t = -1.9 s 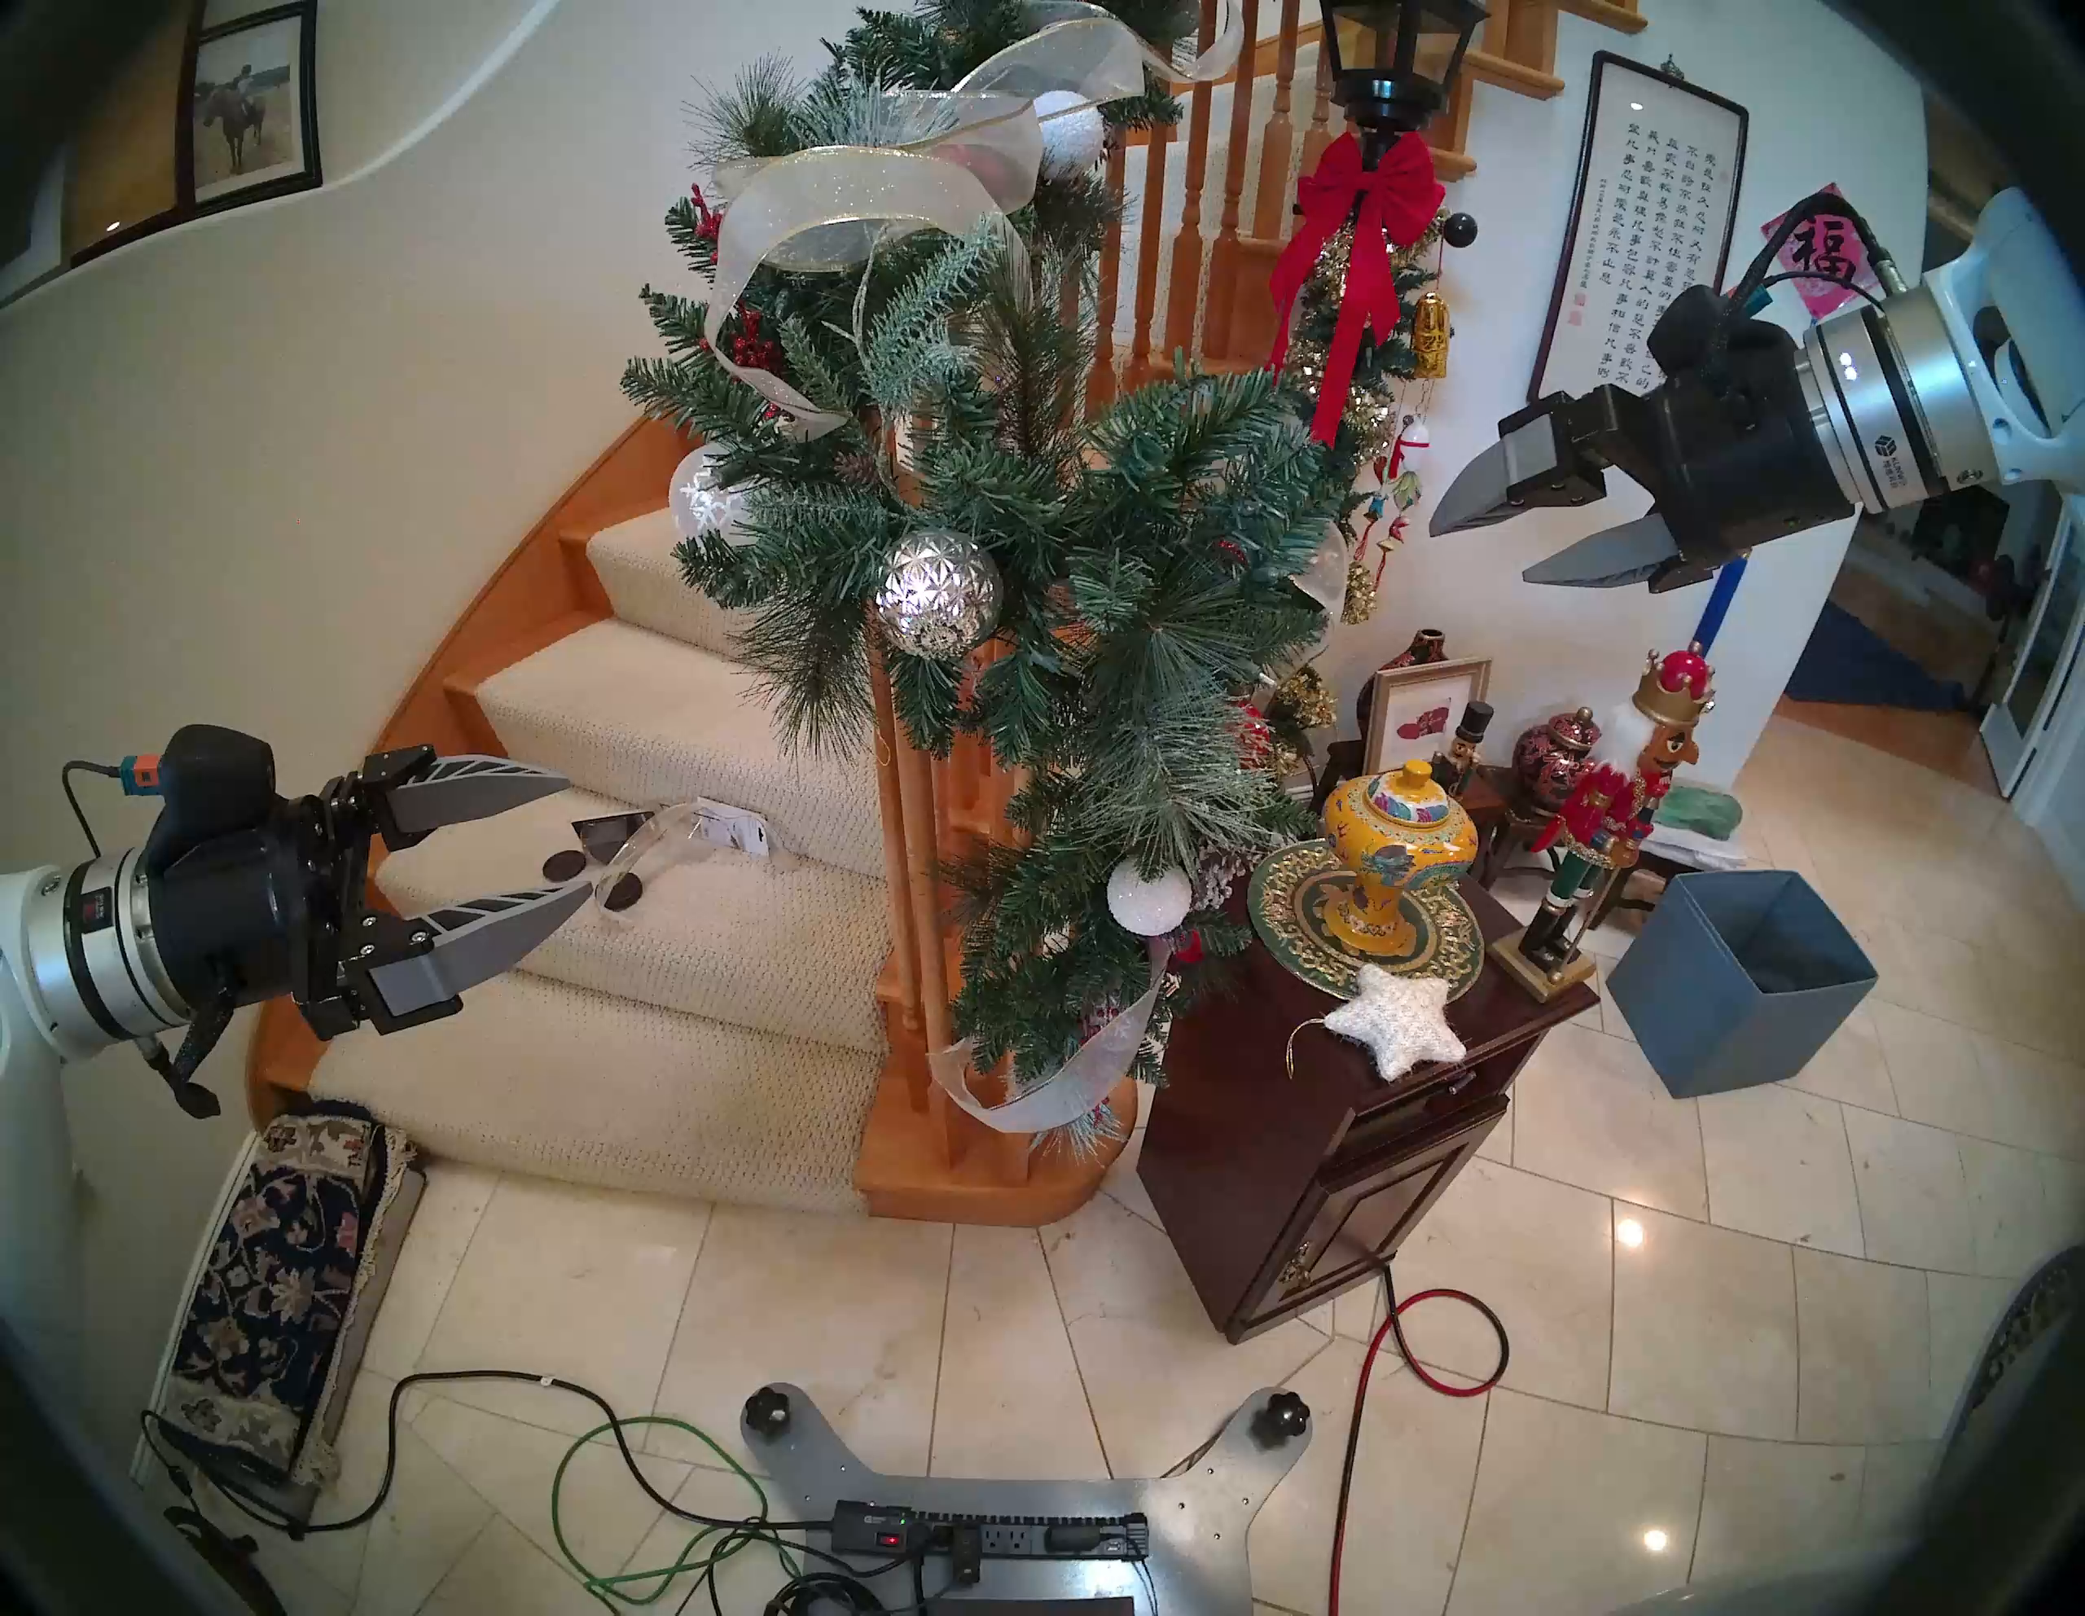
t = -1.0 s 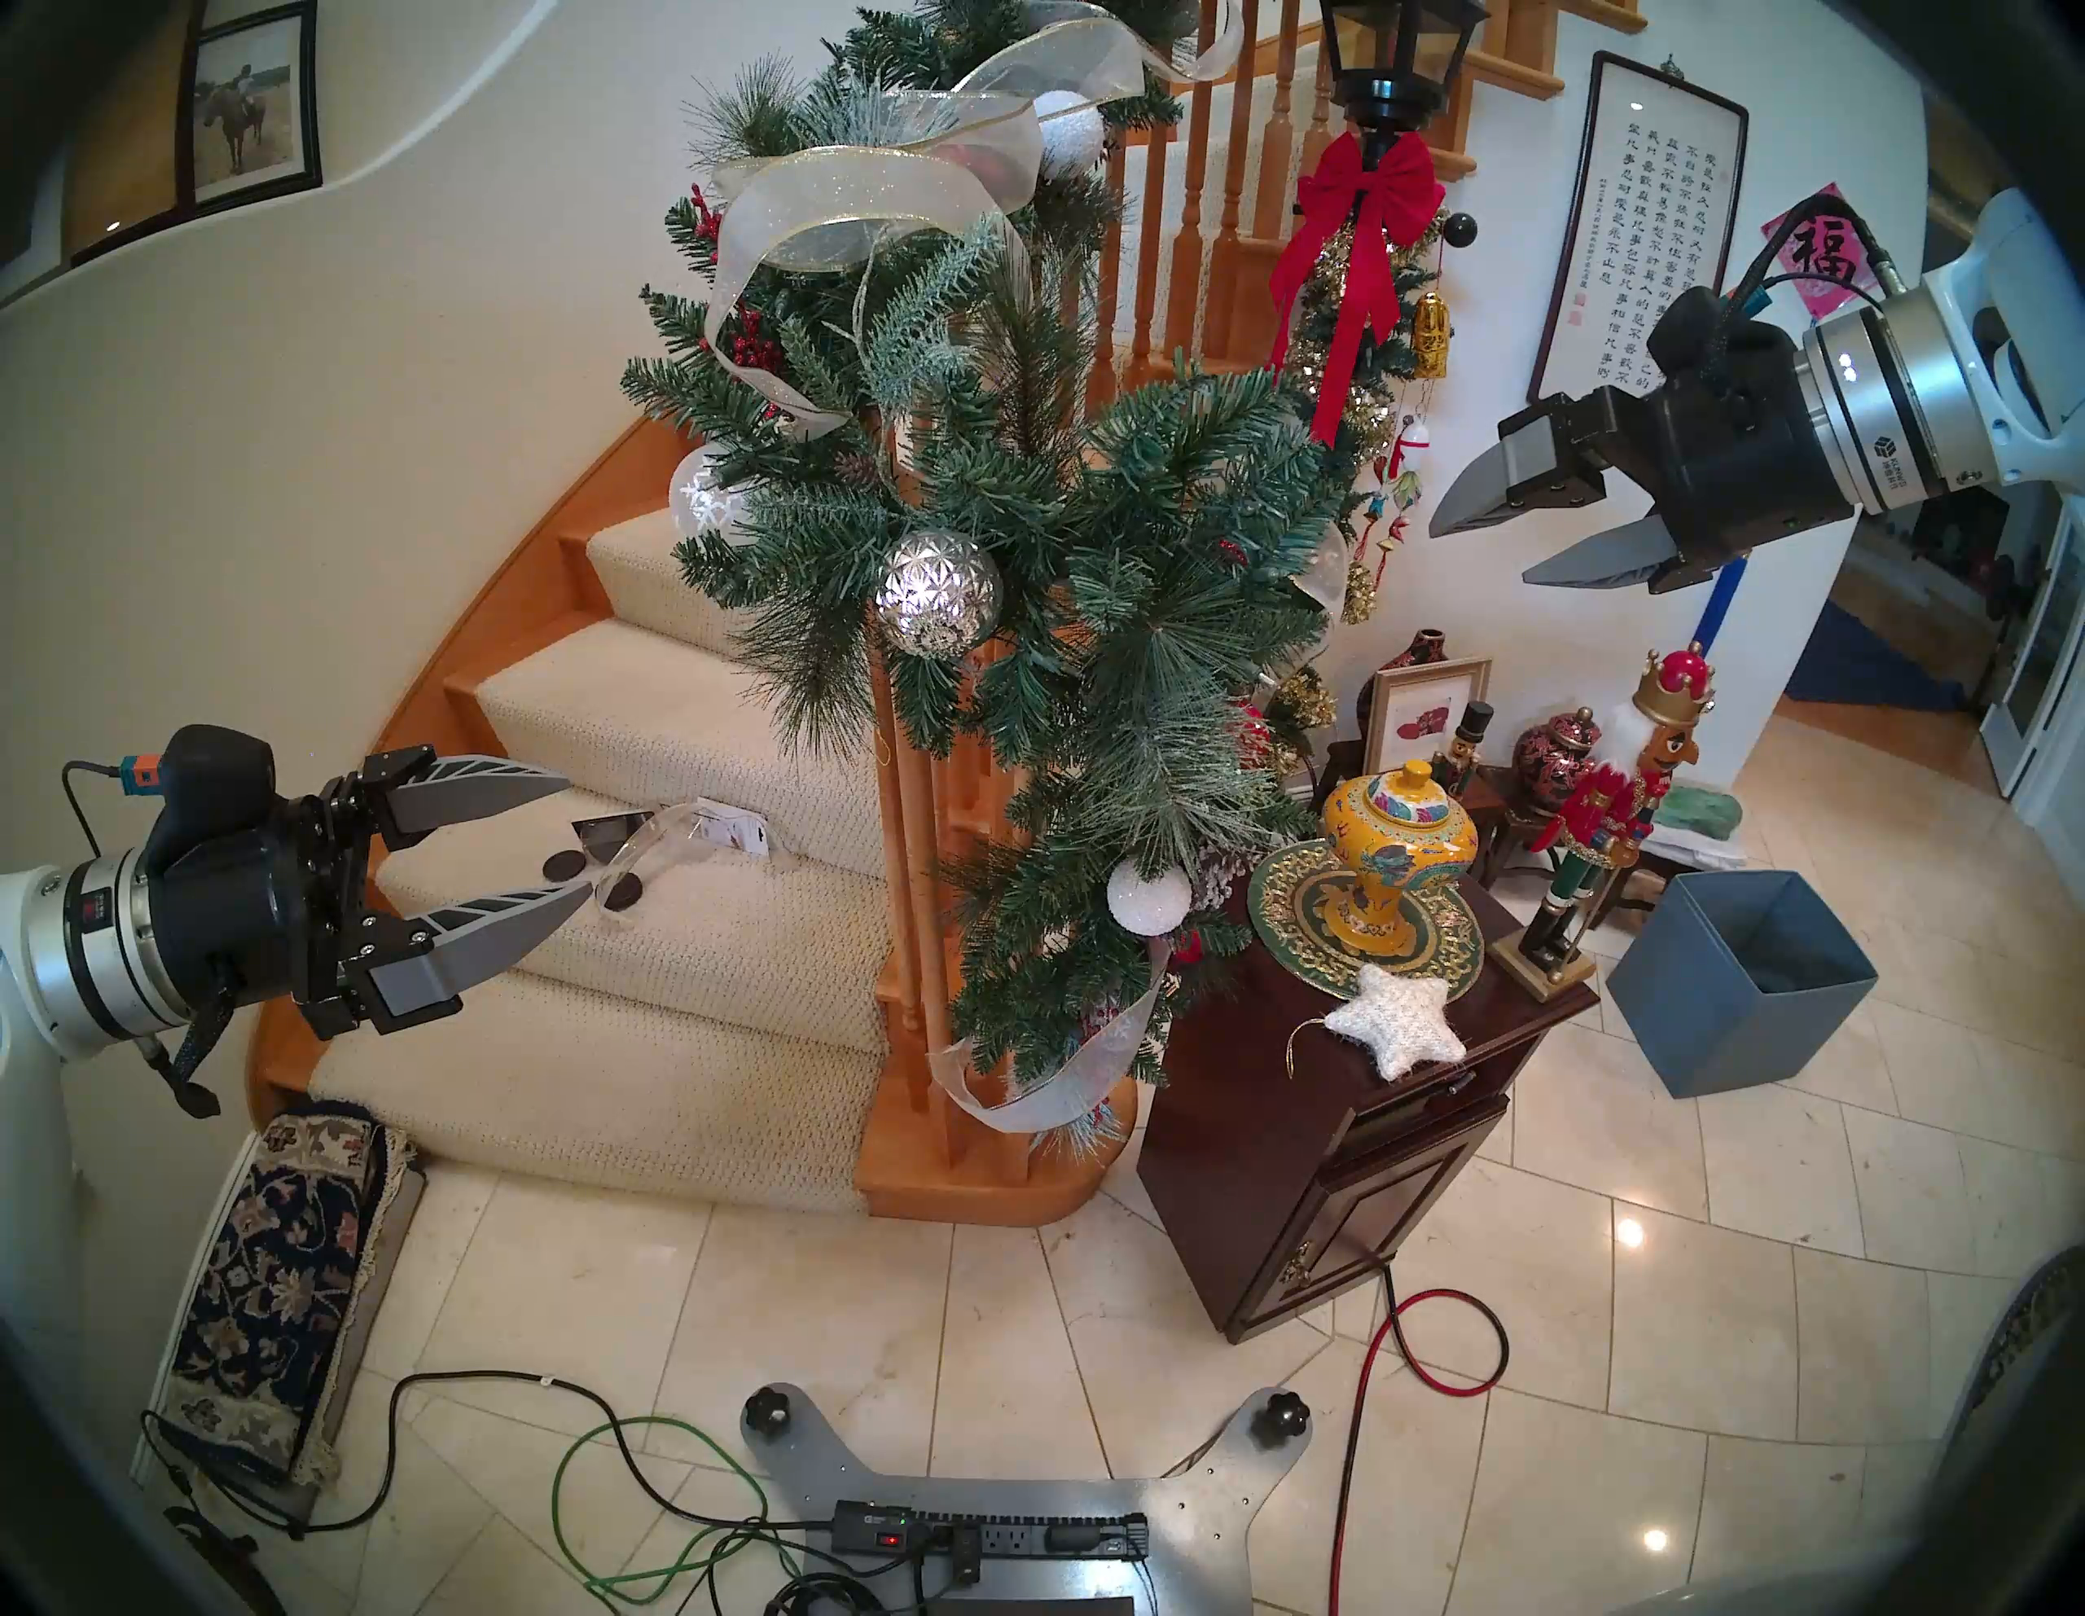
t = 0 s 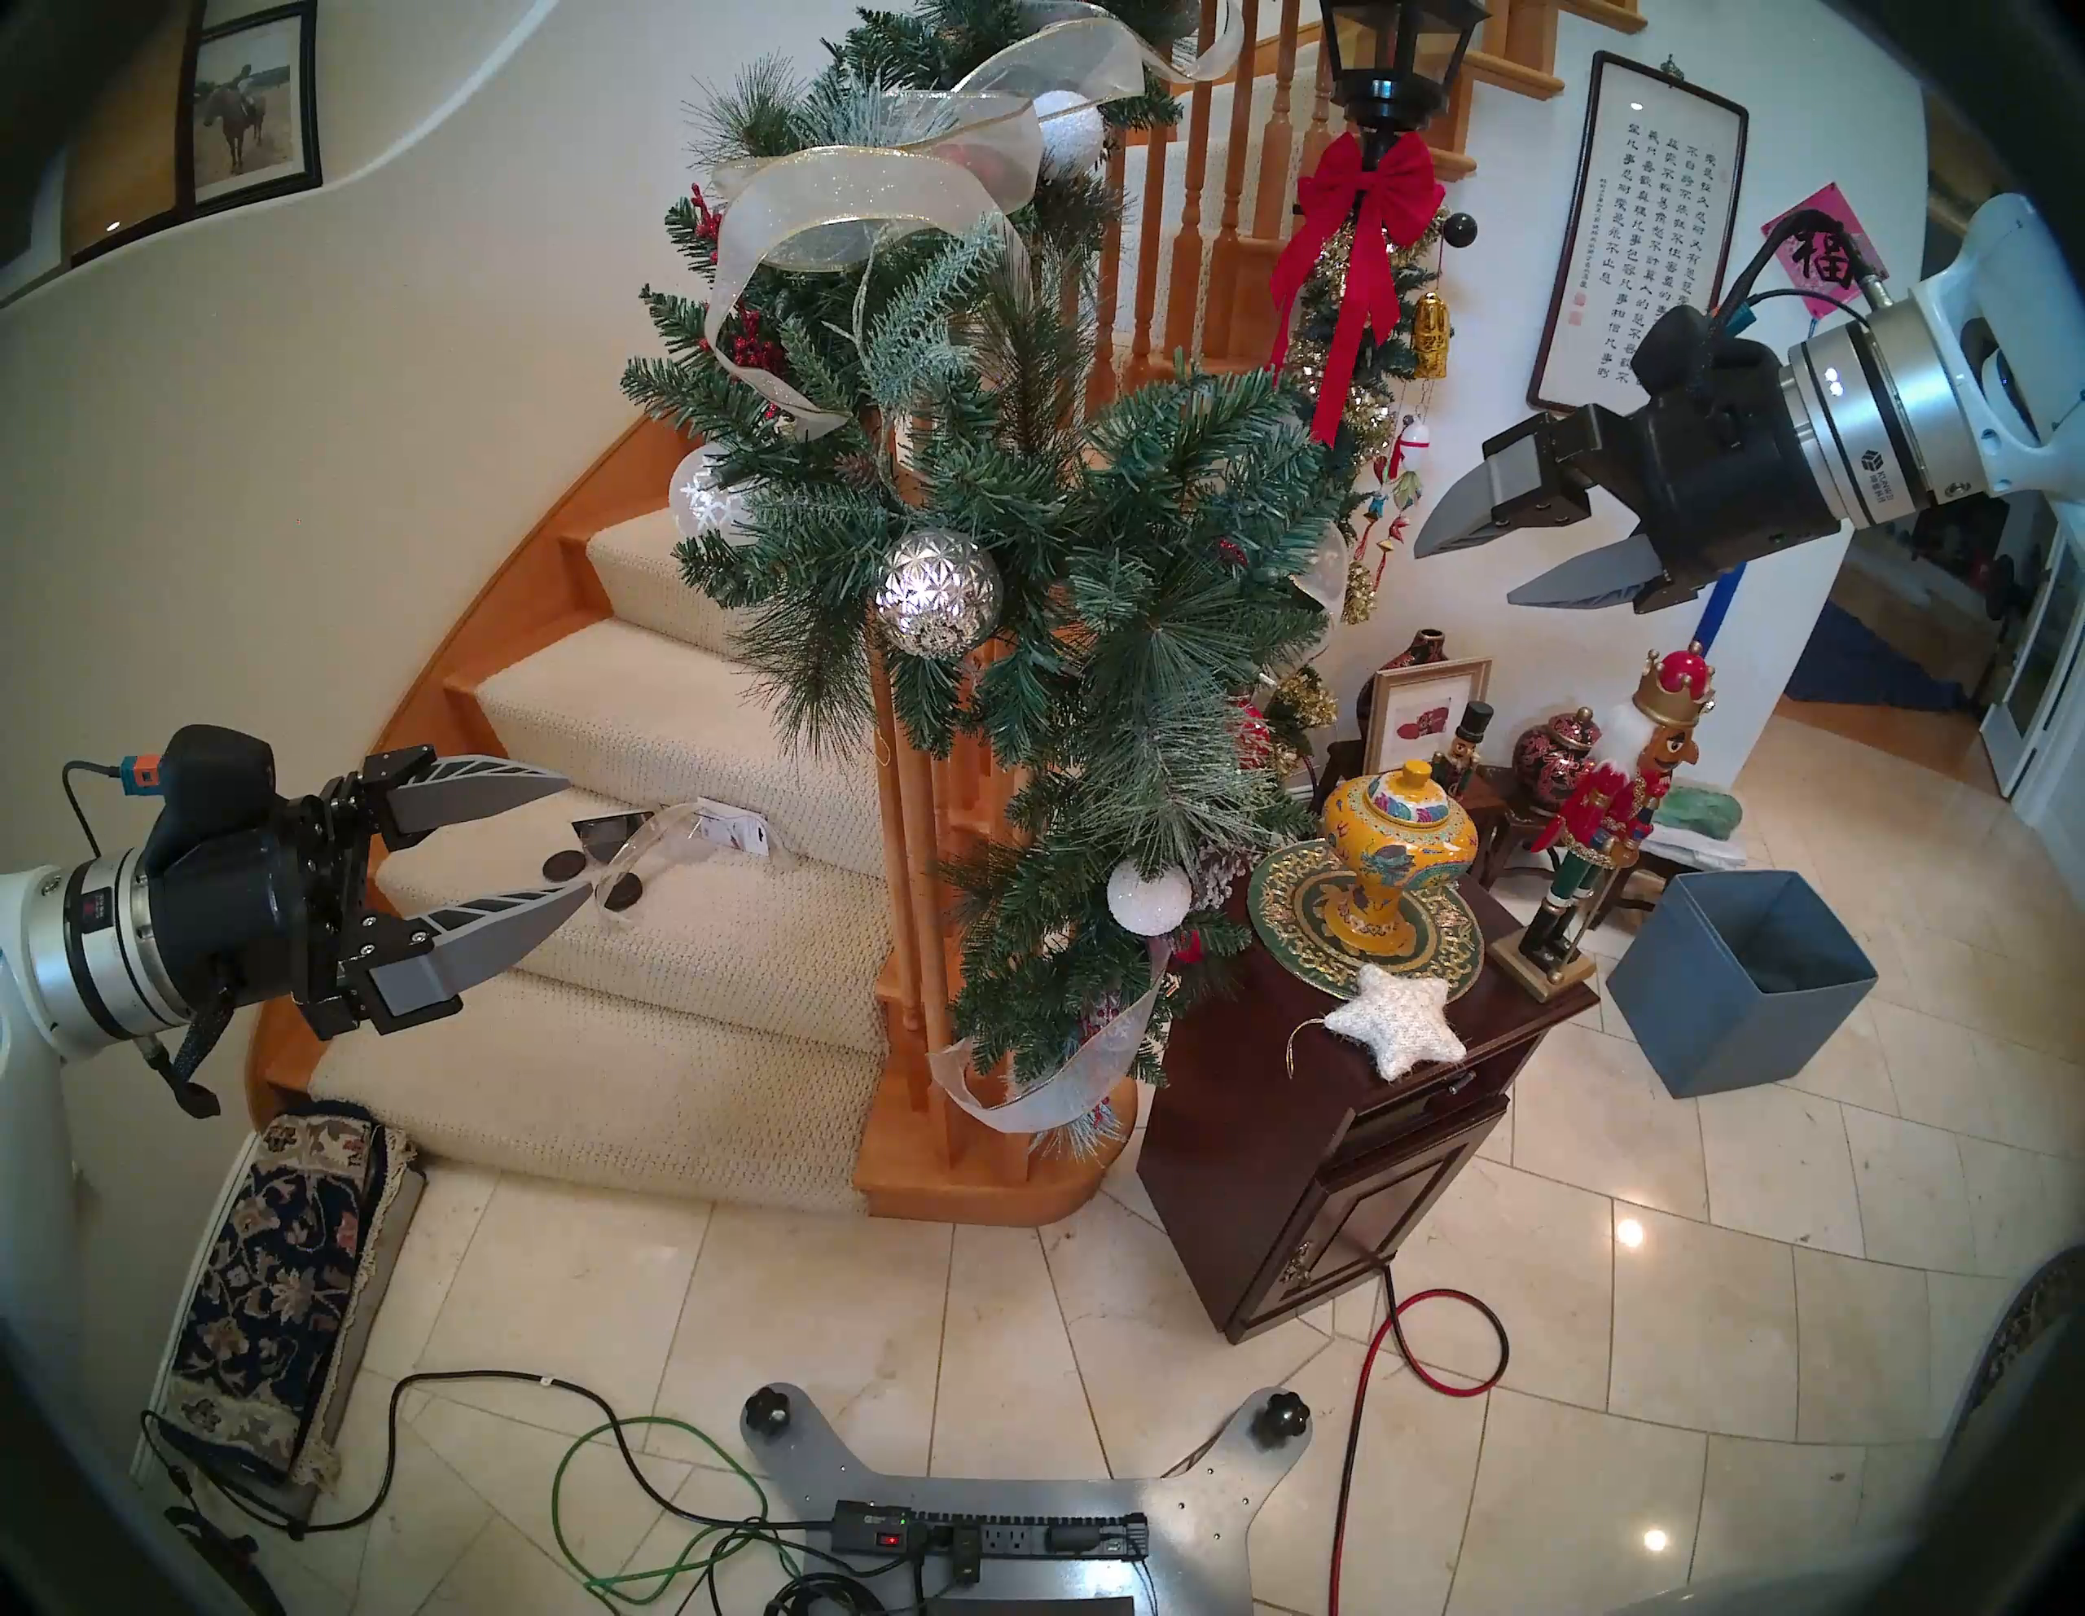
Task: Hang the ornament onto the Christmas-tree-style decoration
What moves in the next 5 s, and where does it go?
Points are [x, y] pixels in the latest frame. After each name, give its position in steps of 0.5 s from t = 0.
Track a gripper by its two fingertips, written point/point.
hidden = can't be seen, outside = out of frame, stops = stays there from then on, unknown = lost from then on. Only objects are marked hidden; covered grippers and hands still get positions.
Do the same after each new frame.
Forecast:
robot's right gripper: [1580, 576]/[1496, 522] [1529, 657]/[1442, 610] [1509, 726]/[1420, 686] [1491, 797]/[1401, 763] [1486, 859]/[1391, 830] [1491, 883]/[1395, 854] [1483, 955]/[1383, 929] [1496, 984]/[1393, 971] [1495, 984]/[1398, 981] [1479, 968]/[1387, 965] [1500, 963]/[1408, 966]

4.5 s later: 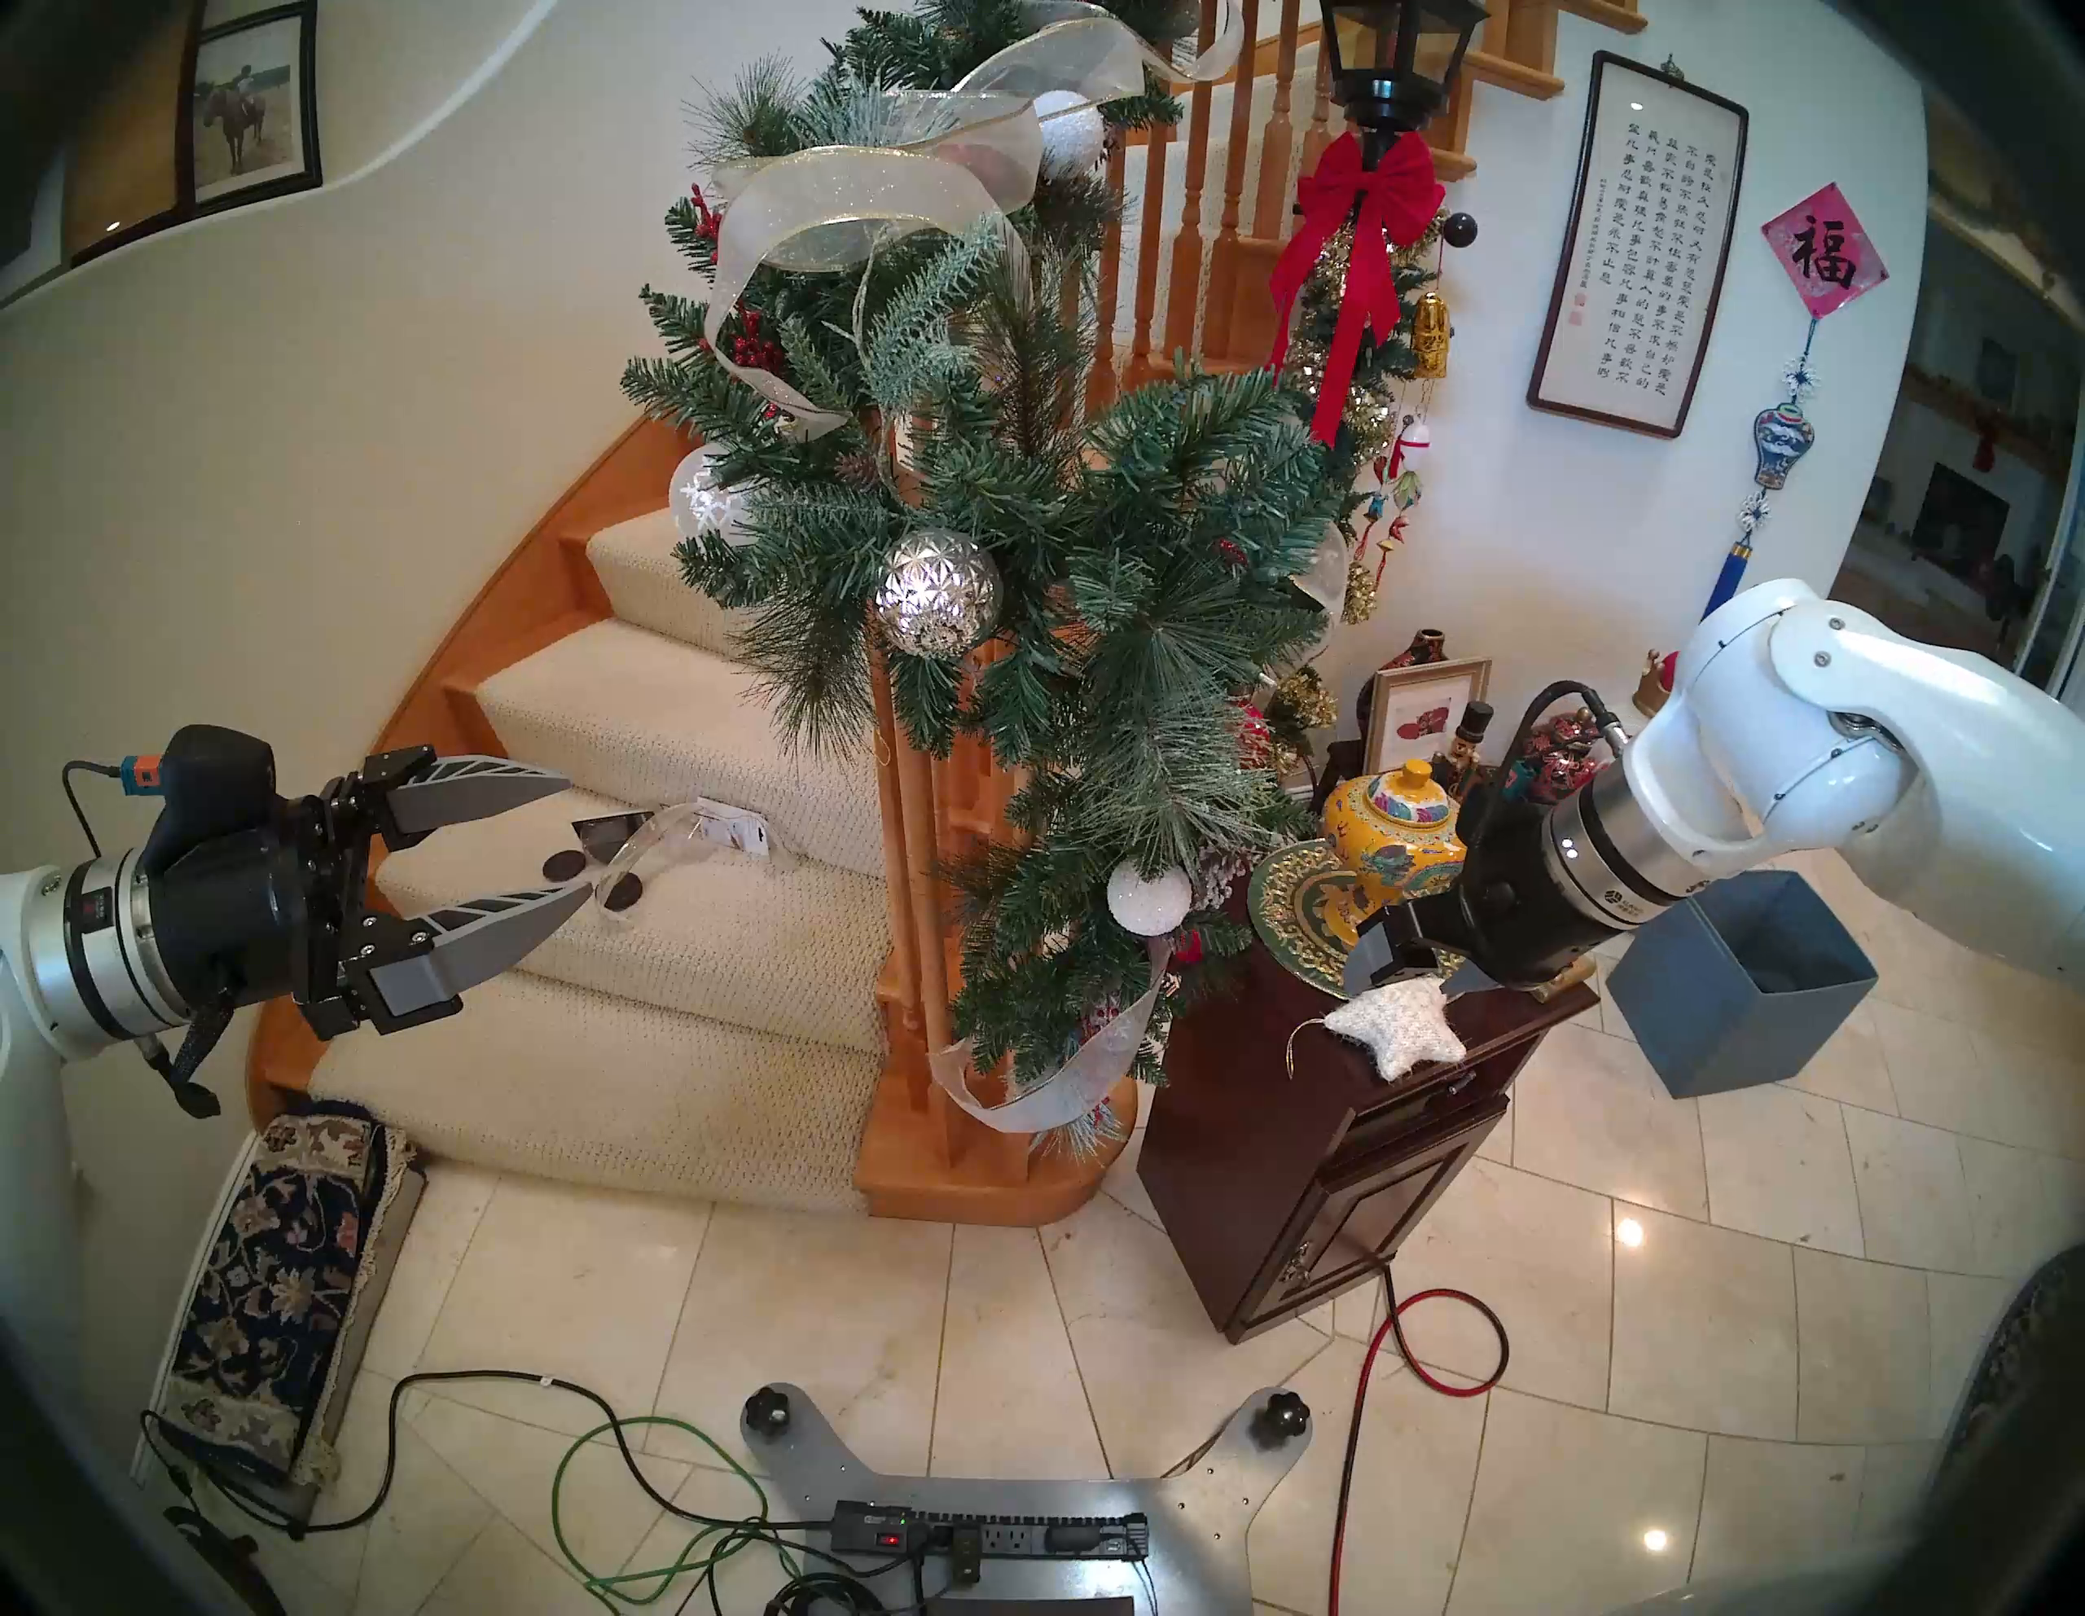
robot's right gripper: [1479, 968]/[1387, 965] [1500, 963]/[1408, 966] [1512, 979]/[1421, 985] [1519, 993]/[1427, 1003] [1512, 1037]/[1419, 1053] [1516, 1039]/[1421, 1059] [1512, 1043]/[1417, 1062] [1512, 1079]/[1418, 1103] [1516, 1132]/[1421, 1161] [1503, 1134]/[1405, 1143] [1489, 1133]/[1394, 1139]

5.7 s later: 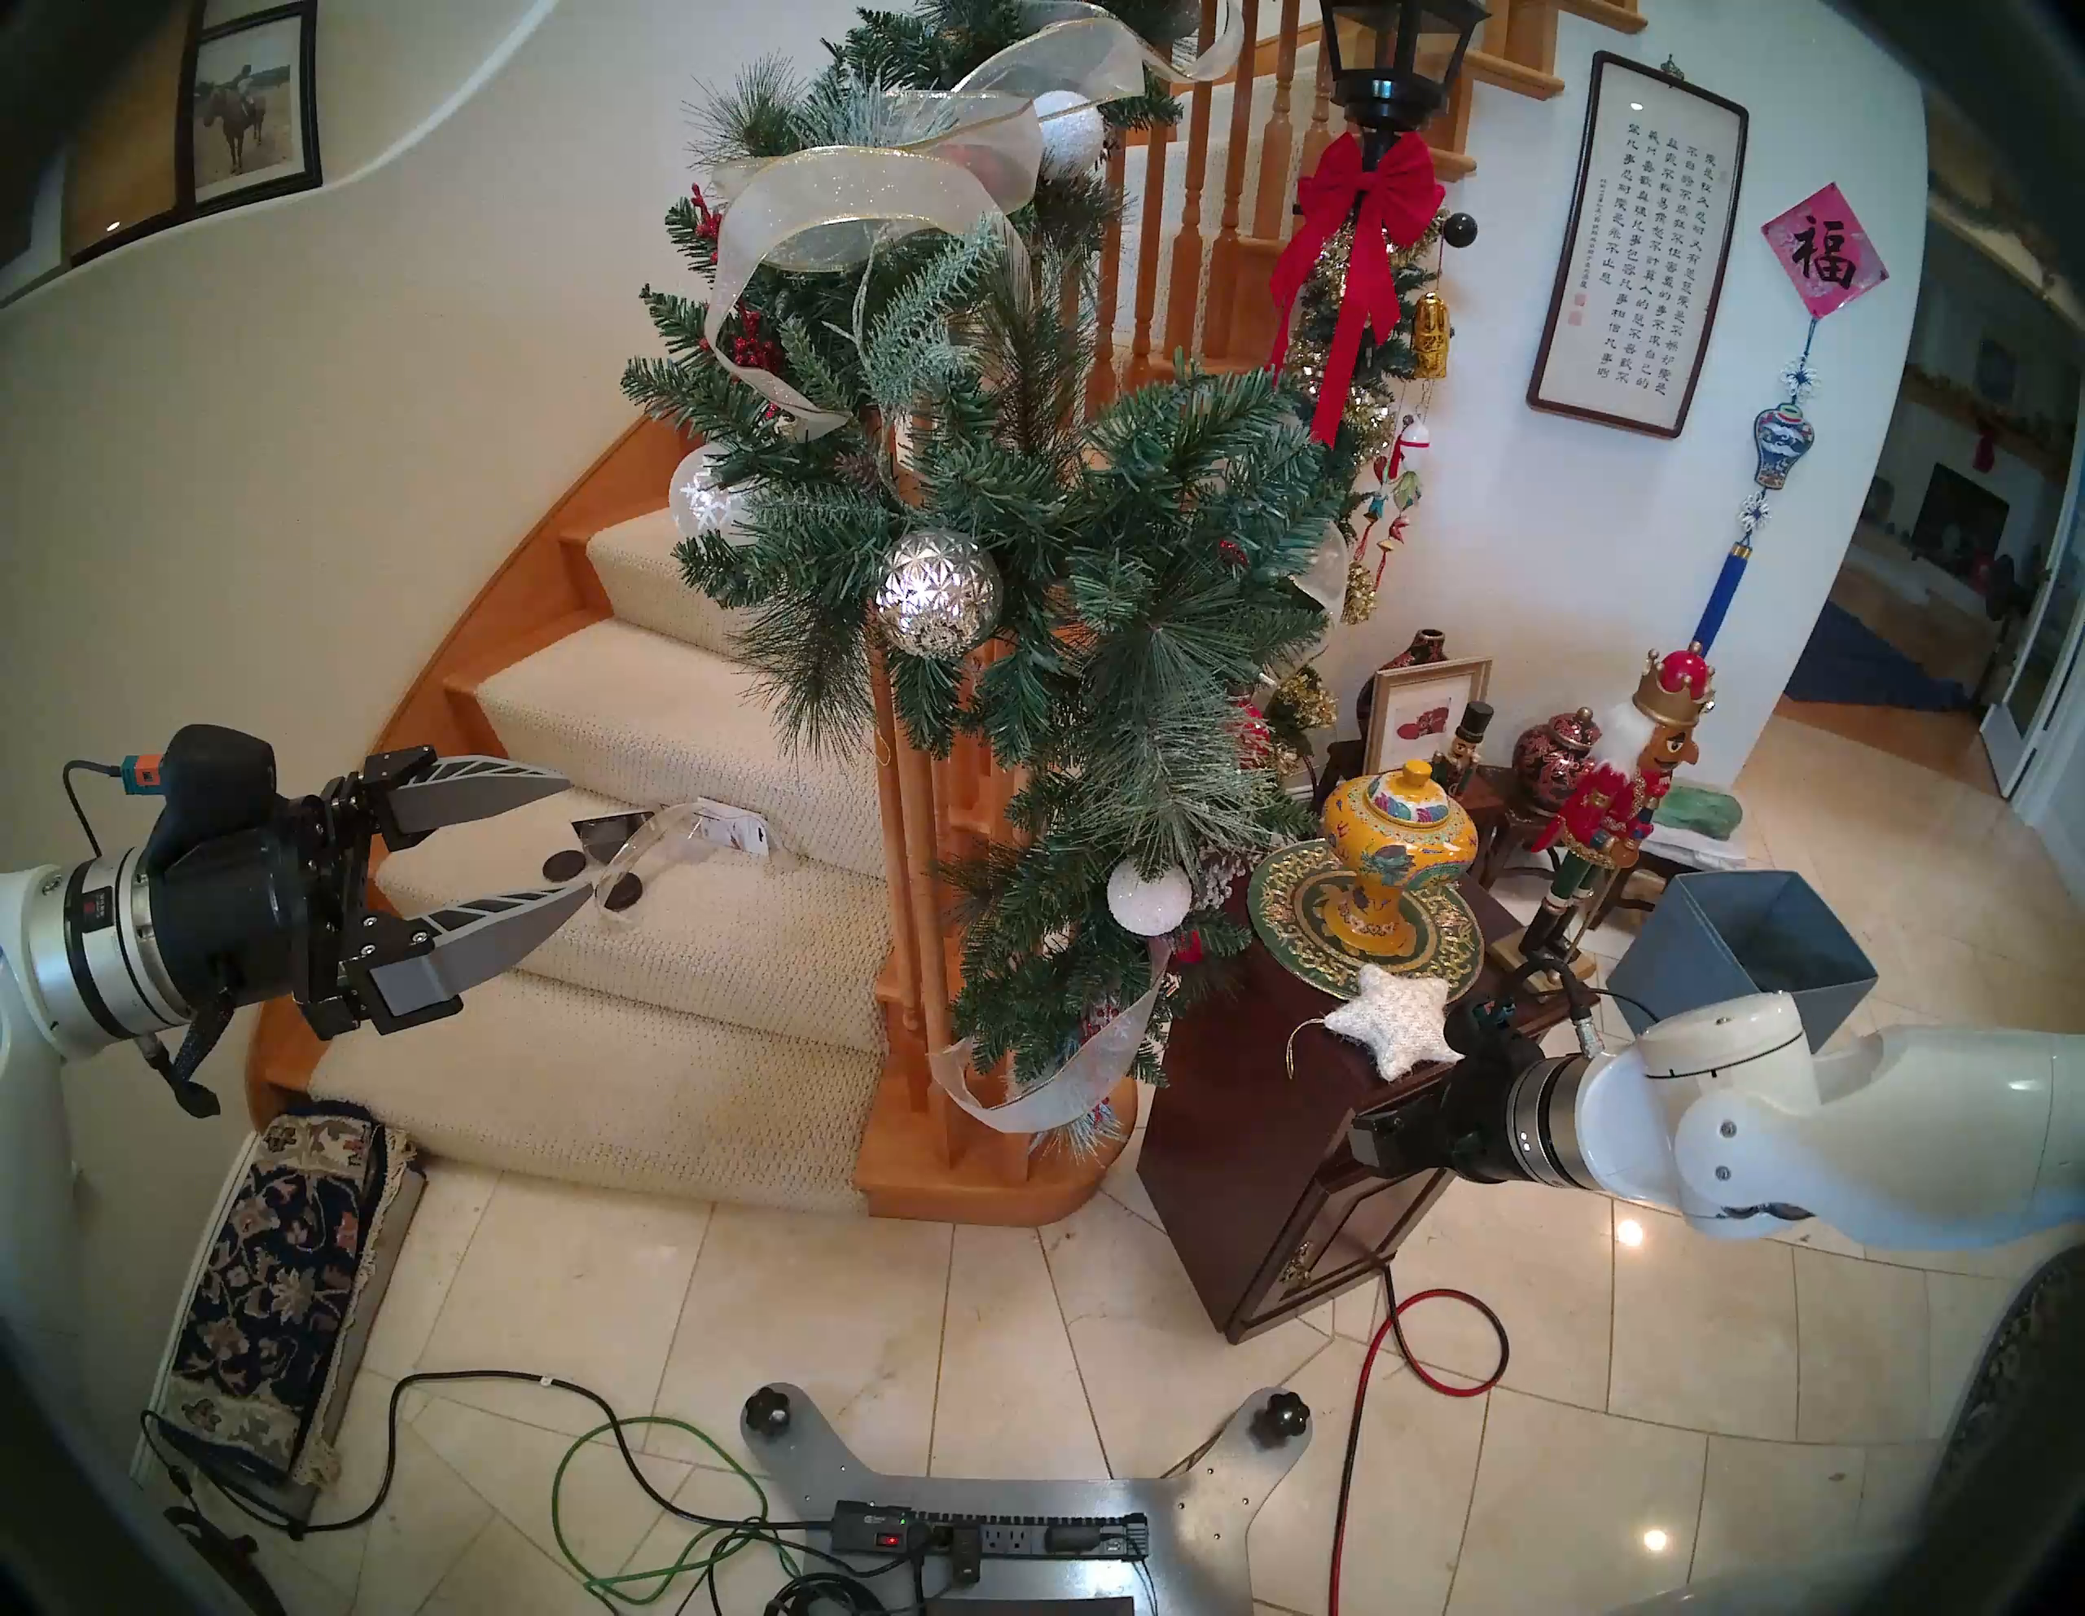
robot's right gripper: [1470, 1107]/[1382, 1133] [1476, 1083]/[1393, 1119] [1472, 1073]/[1391, 1109] [1470, 1085]/[1390, 1117] [1477, 1071]/[1398, 1098] [1452, 1063]/[1373, 1086] [1447, 1053]/[1364, 1072] [1461, 1053]/[1374, 1071] [1472, 1050]/[1384, 1067] stops

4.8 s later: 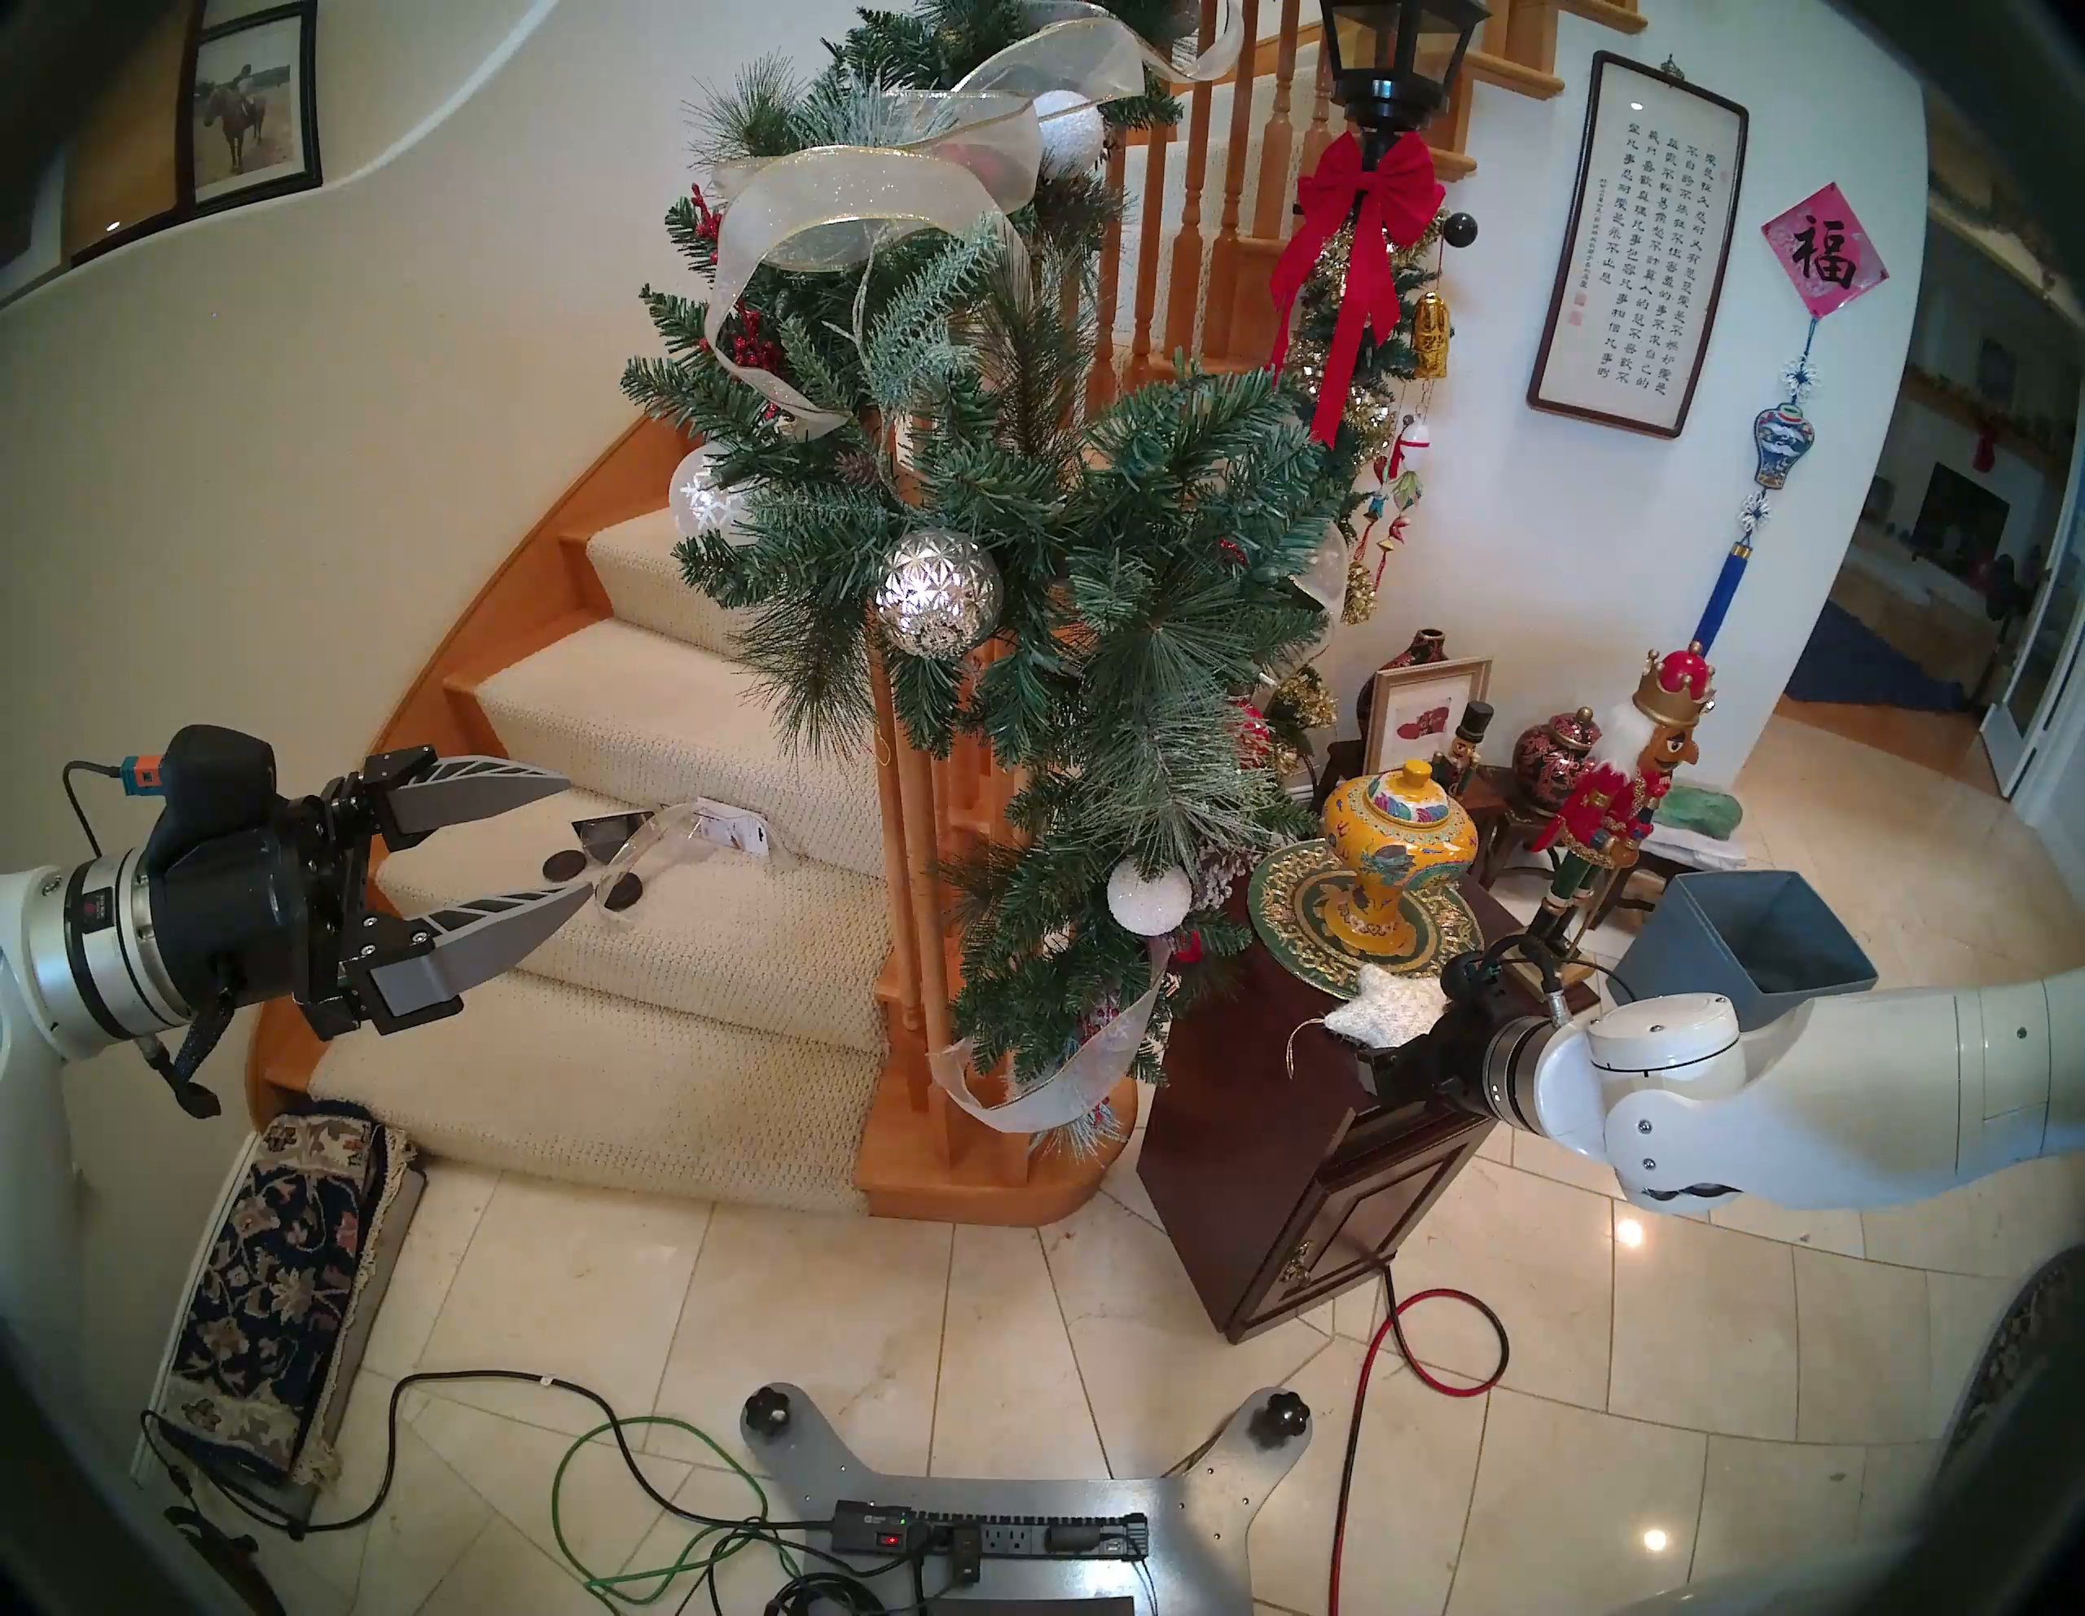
robot's right gripper: [1470, 1039]/[1385, 1064] [1477, 1031]/[1392, 1055] [1483, 1050]/[1406, 1086] [1526, 1047]/[1452, 1089] [1524, 1022]/[1456, 1068] [1495, 997]/[1431, 1046] [1491, 997]/[1428, 1047] [1489, 1003]/[1429, 1055] [1473, 1005]/[1413, 1054] stops

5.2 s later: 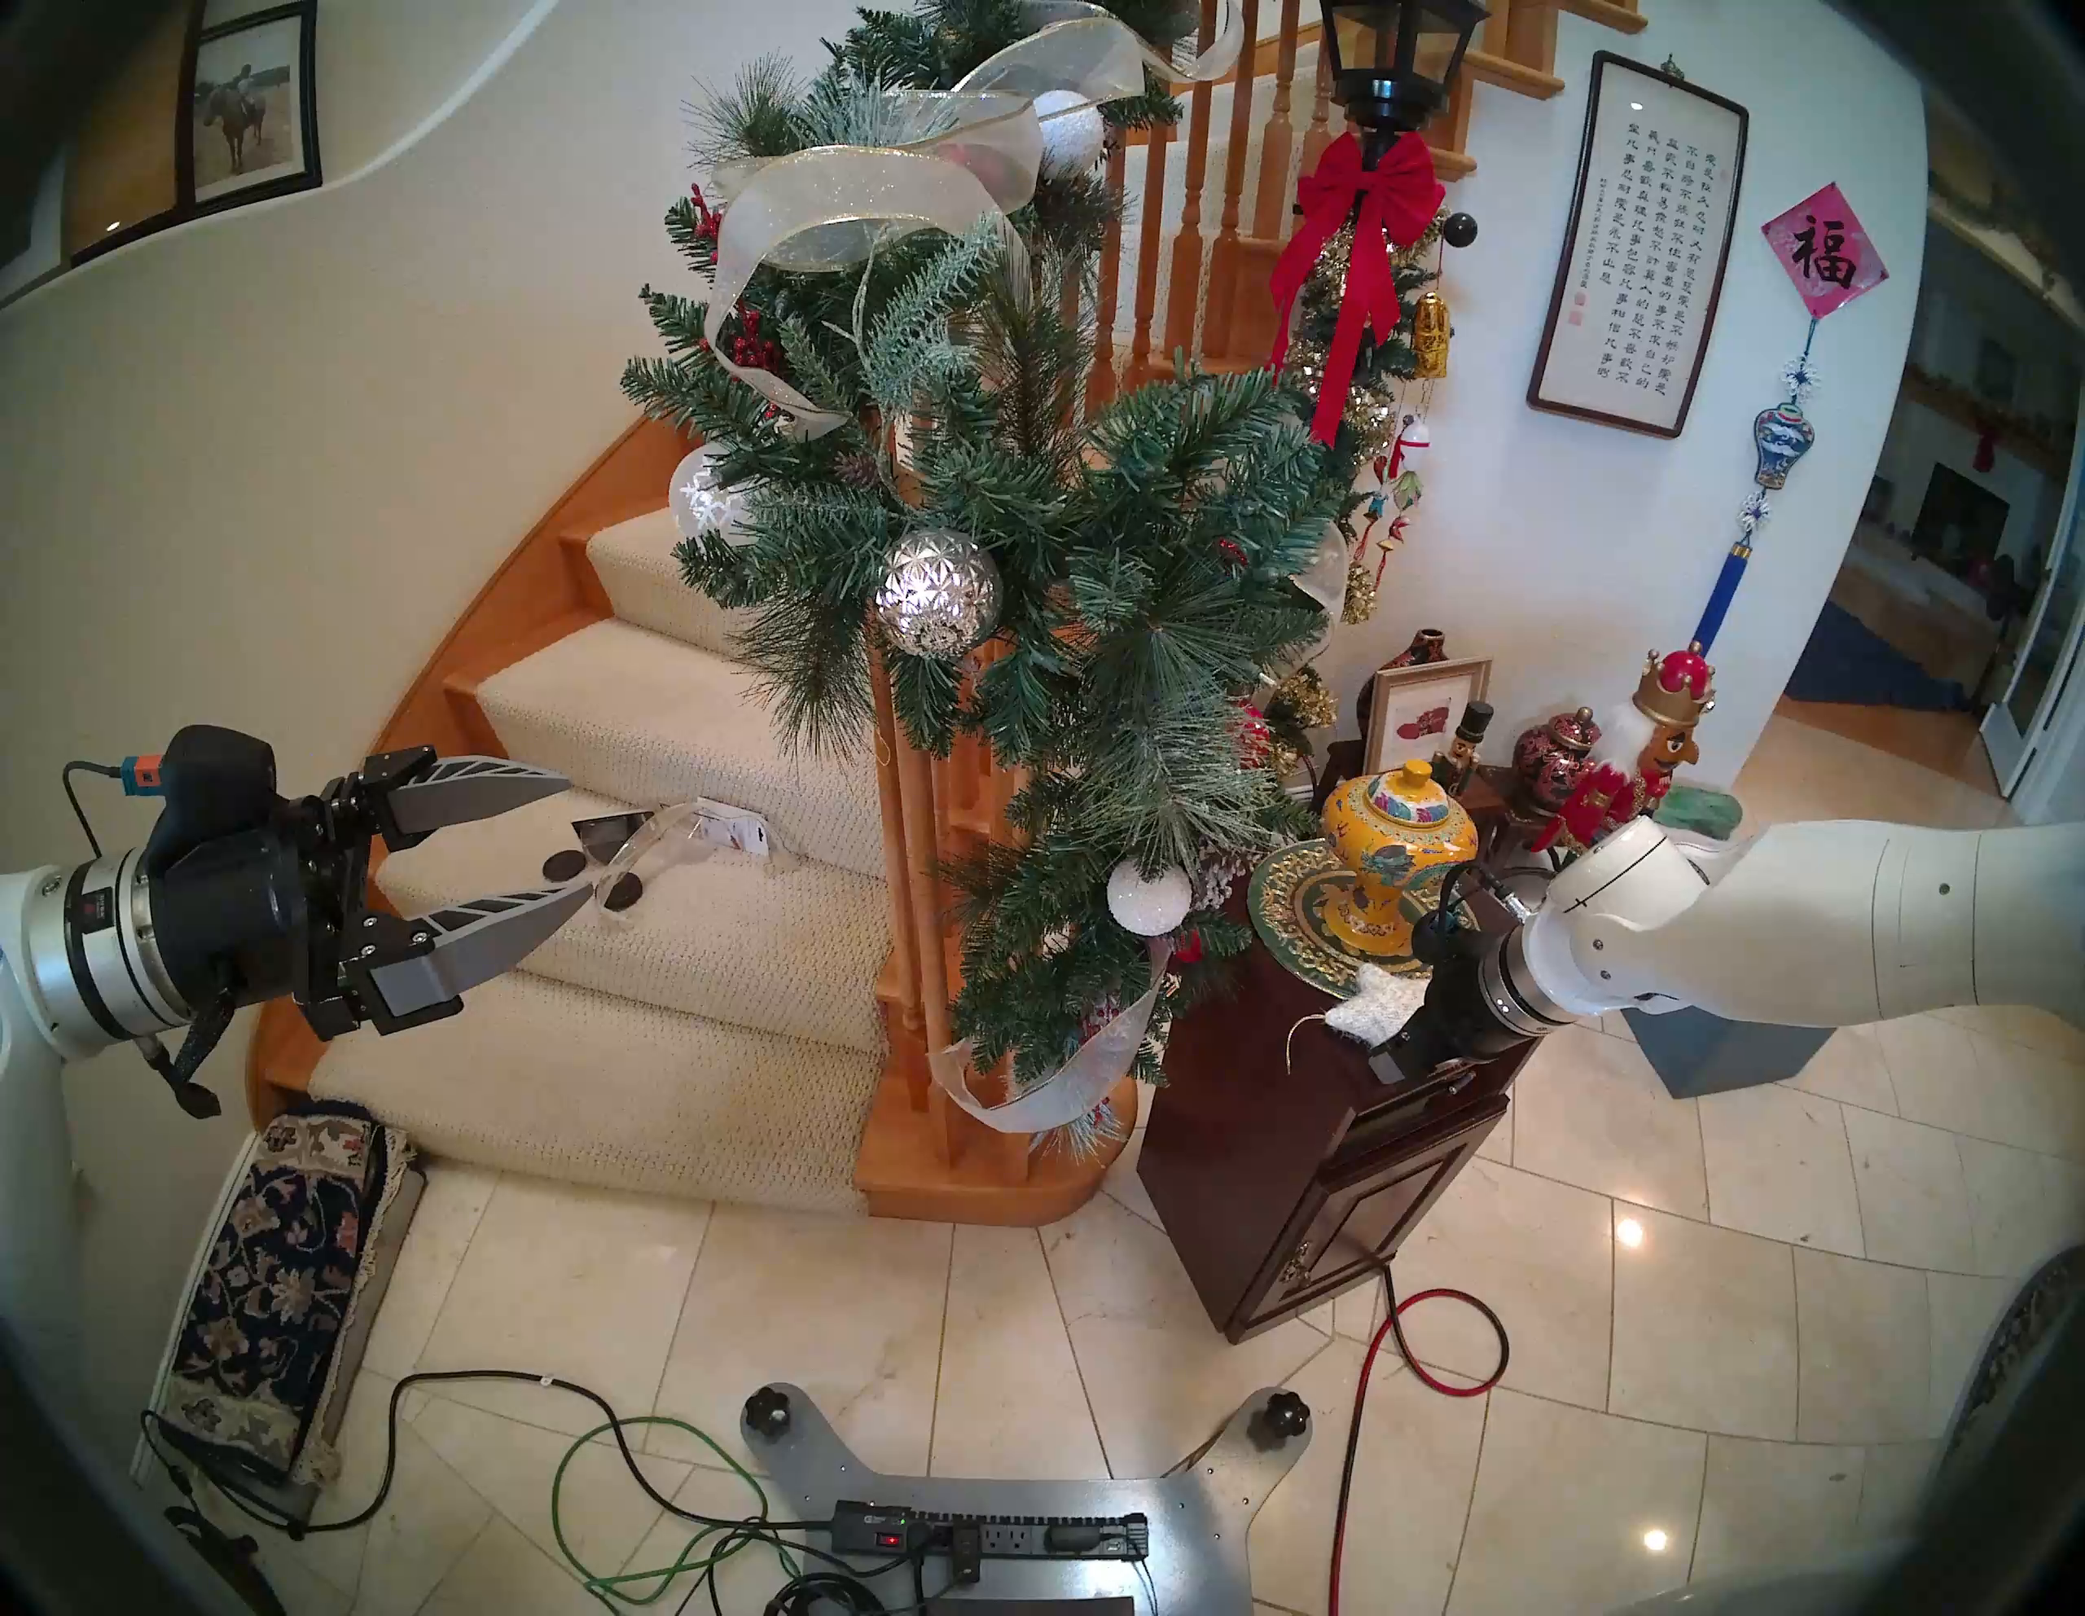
robot's right gripper: [1459, 1013]/[1397, 1057] [1455, 1016]/[1393, 1059] [1451, 1020]/[1398, 1058] [1445, 1035]/[1412, 1059] [1462, 1035]/[1401, 1079] [1456, 1026]/[1395, 1069] [1441, 1034]/[1378, 1074] [1439, 1030]/[1376, 1069] [1429, 1034]/[1386, 1060] [1416, 1047]/[1400, 1056] [1410, 1051]/[1408, 1052]

